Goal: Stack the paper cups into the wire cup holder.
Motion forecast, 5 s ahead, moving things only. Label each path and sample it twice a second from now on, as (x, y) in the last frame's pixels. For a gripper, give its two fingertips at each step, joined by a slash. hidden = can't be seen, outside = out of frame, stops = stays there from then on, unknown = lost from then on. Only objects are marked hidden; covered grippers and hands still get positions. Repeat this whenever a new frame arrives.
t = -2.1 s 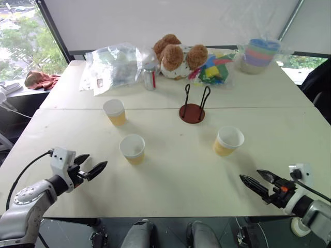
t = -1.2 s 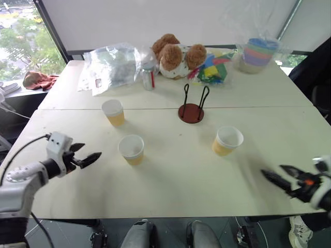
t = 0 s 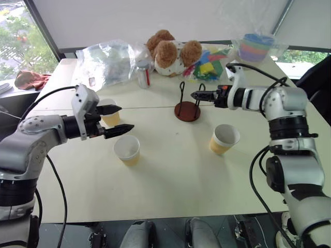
wire cup holder with wooden base: (188, 105) (183, 106) (172, 118) (176, 128) (179, 128) stops
yellow and white paper cup: (224, 139) (224, 139) (222, 138) (220, 138) (224, 139) (223, 138) (224, 138) (207, 104) (192, 93) (187, 110) (183, 122)
left gripper: (134, 126)/(122, 108) (132, 122)/(120, 105) (128, 121)/(116, 104) (133, 121)/(122, 104) (136, 123)/(126, 104) (140, 136)/(136, 114) (142, 143)/(140, 118) (134, 140)/(131, 117) (132, 138)/(127, 117) (133, 139)/(128, 117) (128, 143)/(126, 119)
right gripper: (191, 95)/(193, 94) (190, 93)/(193, 91) (180, 106)/(183, 105) (182, 121)/(182, 117) (186, 131)/(199, 121) (209, 148)/(216, 133) (219, 150)/(224, 139) (204, 114)/(211, 105) (191, 103)/(197, 93) (190, 115)/(189, 100) (199, 123)/(194, 102)

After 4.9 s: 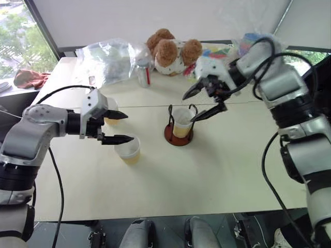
wire cup holder with wooden base: (179, 128) (181, 128) (182, 128) (182, 128) (183, 128) (183, 128) (183, 128) (183, 128) (182, 128) (188, 128) (187, 128)
yellow and white paper cup: (183, 122) (184, 123) (185, 123) (186, 123) (186, 123) (186, 123) (186, 124) (186, 124) (185, 124) (191, 124) (190, 124)
yellow and white paper cup: (128, 149) (129, 148) (130, 148) (130, 143) (149, 114) (177, 92) (182, 106) (187, 120) (186, 120) (192, 120) (191, 120)
yellow and white paper cup: (109, 111) (111, 110) (112, 110) (112, 111) (113, 111) (113, 111) (113, 111) (113, 111) (112, 110) (117, 108) (117, 108)
left gripper: (134, 138)/(129, 117) (118, 155)/(122, 130) (123, 162)/(127, 146) (128, 153)/(128, 148) (148, 121)/(147, 115) (173, 97)/(175, 88) (177, 108)/(184, 94) (182, 118)/(192, 100) (141, 92)/(140, 71) (114, 108)/(111, 92) (119, 112)/(118, 96)
right gripper: (190, 121)/(183, 100) (214, 136)/(215, 115) (203, 156)/(208, 138) (199, 162)/(207, 146) (210, 154)/(220, 138) (223, 141)/(236, 127) (224, 141)/(239, 127) (225, 141)/(242, 128) (204, 136)/(216, 116) (188, 143)/(198, 123) (190, 143)/(200, 125)

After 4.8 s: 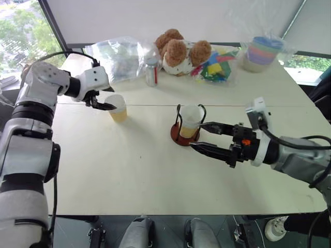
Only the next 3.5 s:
yellow and white paper cup: (116, 108) (117, 108) (122, 99) (195, 72) (192, 92) (190, 109) (188, 116) (191, 117)
left gripper: (117, 108)/(115, 91) (123, 117)/(122, 103) (126, 106)/(126, 103) (195, 83)/(191, 71) (190, 102)/(188, 92) (189, 114)/(192, 102) (175, 107)/(177, 93) (137, 109)/(126, 101)
right gripper: (189, 144)/(199, 125) (191, 143)/(202, 125) (197, 142)/(208, 125) (232, 143)/(247, 127) (230, 143)/(247, 128) (229, 144)/(246, 129) (226, 139)/(243, 126) (229, 126)/(246, 118)

